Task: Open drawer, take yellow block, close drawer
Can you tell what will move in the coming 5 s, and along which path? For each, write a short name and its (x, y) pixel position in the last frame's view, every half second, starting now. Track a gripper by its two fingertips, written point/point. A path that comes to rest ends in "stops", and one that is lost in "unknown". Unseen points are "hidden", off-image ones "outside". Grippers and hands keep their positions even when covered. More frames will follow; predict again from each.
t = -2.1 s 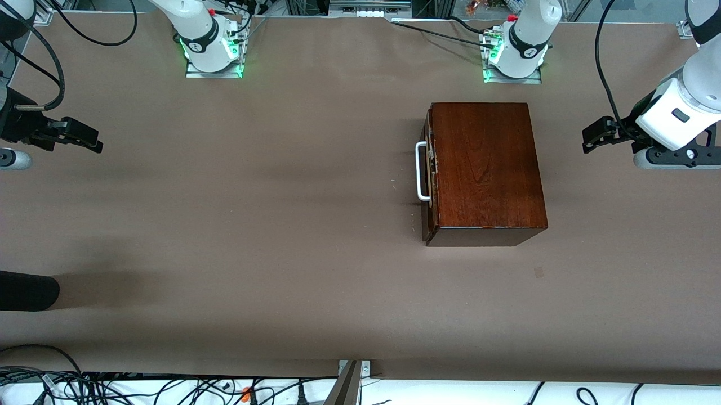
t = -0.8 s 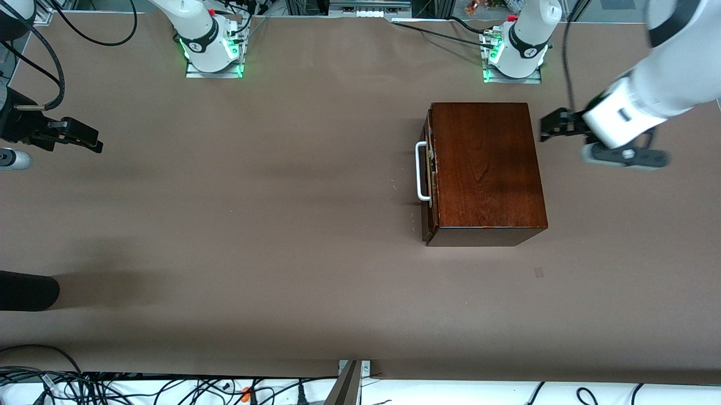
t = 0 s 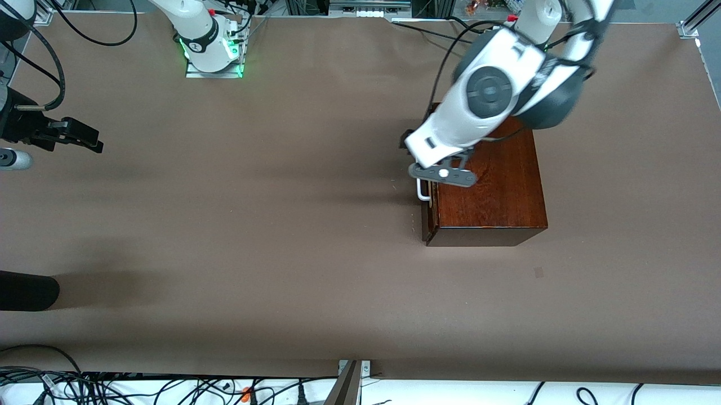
wooden drawer with white handle: (475, 172) (475, 172) (475, 172) (475, 172) (472, 172) (467, 172) (461, 172) (452, 172) (448, 172) stops
robot's left gripper: (409, 151)/(445, 157) (394, 163)/(427, 167) (390, 170)/(422, 172) (392, 171)/(423, 172) (390, 170)/(420, 170) (382, 170)/(412, 169) (373, 170)/(404, 169) (364, 169)/(395, 168) (360, 169)/(391, 168) (355, 158)/(387, 157) (386, 153)/(423, 148)

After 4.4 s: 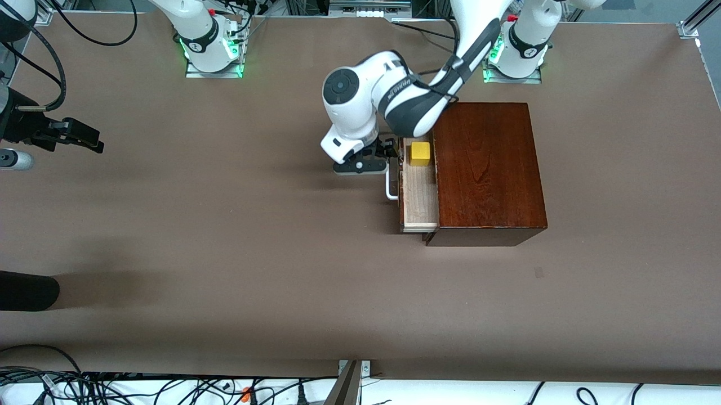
robot's left gripper: (355, 160)/(387, 159) (376, 153)/(411, 149) (478, 161)/(524, 158) (568, 159)/(616, 160) (594, 143)/(640, 146) stops
robot's right gripper: (56, 147)/(100, 149) (56, 147)/(100, 149) (65, 147)/(109, 148) (181, 124)/(220, 138) (304, 101)/(327, 130) (395, 111)/(396, 143) (419, 125)/(418, 154) (420, 129)/(420, 157) (419, 133)/(419, 161) (418, 141)/(418, 168) (417, 150)/(417, 171)

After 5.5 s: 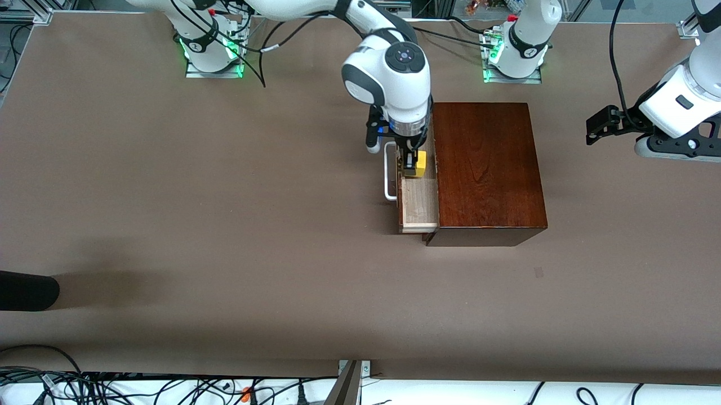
wooden drawer with white handle: (444, 172) (444, 172) (444, 172) (444, 172) (444, 172) (444, 172) (444, 172) (444, 172) (445, 172) (451, 172) (460, 172)
yellow block: (416, 163) (352, 147) (251, 135) (152, 138) (128, 155) (129, 168) (142, 175) (147, 177) stops
robot's left gripper: (589, 140)/(635, 144) (589, 140)/(635, 144) (567, 126)/(613, 133) (526, 110)/(565, 128) (454, 124)/(481, 152) (392, 137)/(403, 172) (378, 150)/(378, 182) (379, 155)/(377, 185) (380, 161)/(375, 190) (389, 161)/(386, 190) (404, 165)/(403, 196)
robot's right gripper: (412, 157)/(411, 174) (357, 130)/(358, 152) (240, 127)/(245, 149) (141, 132)/(146, 151) (120, 149)/(124, 165) (128, 161)/(129, 176) (142, 168)/(142, 183) (145, 169)/(145, 185) (142, 170)/(141, 196) (122, 169)/(127, 198) (91, 152)/(110, 181)

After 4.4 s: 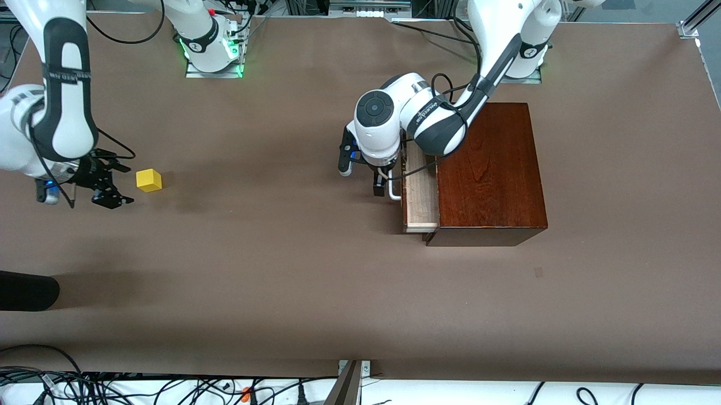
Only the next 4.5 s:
wooden drawer with white handle: (449, 172) (458, 172) (467, 172) (476, 172) stops
robot's left gripper: (386, 161)/(382, 190) (402, 165)/(401, 195) (412, 167)/(412, 198) (415, 167)/(416, 199) (418, 148)/(428, 181) (486, 143)/(514, 173) (565, 145)/(605, 168) (605, 145)/(652, 149) stops
robot's right gripper: (127, 171)/(130, 199) (95, 155)/(112, 184) (72, 134)/(104, 155) (73, 136)/(112, 150) (75, 138)/(115, 148) (76, 139)/(117, 147) (64, 128)/(104, 136) (55, 135)/(97, 141) stops

